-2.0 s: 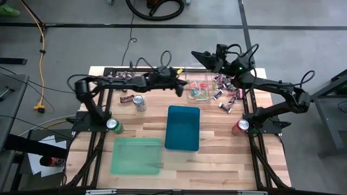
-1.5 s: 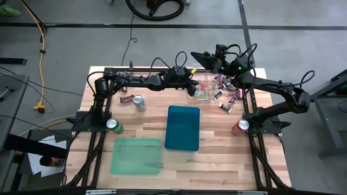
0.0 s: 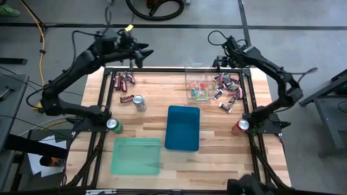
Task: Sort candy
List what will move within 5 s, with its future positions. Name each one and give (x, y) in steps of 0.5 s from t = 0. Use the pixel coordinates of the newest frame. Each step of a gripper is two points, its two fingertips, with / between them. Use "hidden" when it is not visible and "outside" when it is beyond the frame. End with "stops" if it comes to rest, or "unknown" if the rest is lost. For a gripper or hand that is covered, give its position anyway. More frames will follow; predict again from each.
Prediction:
teal wrapped candy: (232, 87) (232, 87) (232, 87) (230, 85) (229, 84) hidden (199, 84) stops
robot's left gripper: (148, 45)/(152, 50) (139, 51)/(144, 56) (140, 54)/(145, 58) (141, 55)/(146, 60) (132, 50)/(137, 55) (132, 48)/(137, 52) (133, 48)/(137, 53) (133, 48)/(137, 53) (133, 52)/(137, 57) stops
robot's right gripper: (225, 65)/(233, 66) (223, 76)/(231, 76) (225, 76)/(229, 76) (227, 76)/(227, 76) (223, 67)/(223, 67) (204, 77)/(204, 77) (199, 83)/(203, 81) (226, 77)/(233, 76) (232, 82)/(239, 81) (232, 87)/(239, 85) (234, 88)/(238, 87)

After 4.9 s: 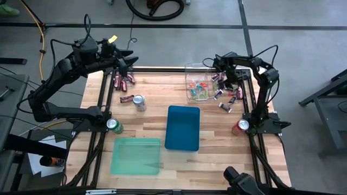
robot's left gripper: (133, 52)/(137, 57) (132, 52)/(137, 57) (131, 50)/(136, 56) (131, 50)/(137, 55) (145, 60)/(148, 66) (153, 72)/(156, 77) stops
robot's right gripper: (234, 89)/(238, 87) (233, 81)/(234, 81) (215, 64)/(215, 64) (203, 67)/(203, 67) (193, 76)/(193, 76) (197, 83)/(197, 83) (198, 87)/(200, 86) (202, 79)/(208, 75) (217, 78)/(224, 76) (229, 91)/(237, 93) (228, 91)/(234, 96)

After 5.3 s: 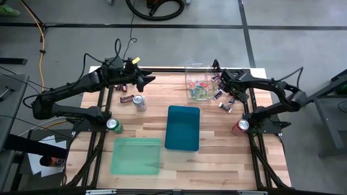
robot's left gripper: (152, 73)/(155, 77) (151, 73)/(154, 78) (151, 72)/(154, 77) (151, 72)/(154, 77) (151, 72)/(154, 77) (151, 72)/(154, 77) (153, 78)/(155, 83) (127, 84)/(134, 86) (123, 90)/(130, 93) (116, 86)/(123, 89) (115, 93)/(122, 96)
robot's right gripper: (228, 93)/(233, 96) (228, 86)/(228, 86) (205, 70)/(205, 70) (200, 86)/(200, 86) (197, 86)/(203, 84) (194, 70)/(200, 67) (192, 76)/(197, 71) stops

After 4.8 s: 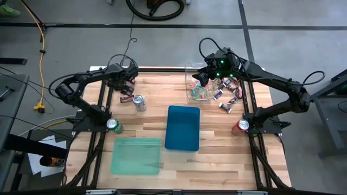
silver soda can: (140, 103) (144, 105) (146, 107) (148, 109) (149, 111) stops
green wrapped candy: hidden hidden (145, 98) (145, 99) hidden hidden hidden hidden (192, 79) (202, 83) (200, 89)
robot's left gripper: (113, 88)/(120, 92) (122, 95)/(128, 98) (128, 92)/(133, 97) (141, 93)/(145, 97) (141, 94)/(146, 98) (143, 99)/(148, 102) (148, 93)/(149, 93) (163, 79)/(163, 79) (183, 78)/(183, 78) (201, 84)/(201, 84) (199, 83)/(199, 83)
robot's right gripper: (192, 76)/(198, 72) (192, 76)/(198, 71) (192, 76)/(198, 72) (193, 77)/(198, 73) (194, 77)/(199, 73) (194, 76)/(200, 73) (194, 77)/(200, 72) (197, 78)/(202, 72) (205, 68)/(210, 63) stops

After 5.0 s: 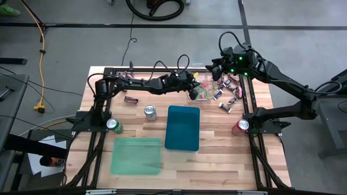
robot's left gripper: (199, 83)/(199, 83) (195, 83)/(198, 87) (194, 83)/(198, 88) (190, 78)/(195, 84) (161, 61)/(167, 66) (135, 87)/(141, 91) (131, 95)/(135, 101) (132, 97)/(134, 105) (131, 101)/(133, 107) (130, 94)/(131, 95) (126, 120)/(126, 120)
robot's right gripper: (206, 66)/(212, 61) (206, 66)/(212, 61) (206, 65)/(212, 61) (206, 65)/(212, 61) (206, 66)/(213, 61) (206, 65)/(212, 61) (202, 68)/(209, 64) (202, 69)/(208, 65) (202, 69)/(208, 65) (202, 69)/(208, 65) (199, 75)/(203, 70)

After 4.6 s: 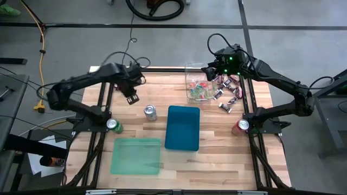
brown wrapped chocolate bar: (131, 98) hidden hidden hidden hidden hidden (144, 158) stops
robot's left gripper: (131, 94)/(132, 95) (124, 128)/(124, 128) (130, 153)/(130, 154) (142, 160)/(142, 160) (145, 157)/(145, 158) (145, 154)/(144, 162) (141, 140)/(141, 151) (142, 96)/(147, 105) (151, 95)/(155, 103) (152, 87)/(157, 93) (153, 85)/(158, 91)
robot's right gripper: (201, 69)/(208, 65) (197, 78)/(201, 73) (191, 100)/(194, 95) (191, 103)/(194, 98) (192, 105)/(195, 99) (192, 105)/(195, 99) (192, 105)/(195, 99) (192, 104)/(196, 98) (217, 93)/(226, 90) (226, 100)/(232, 96) (224, 107)/(228, 101)

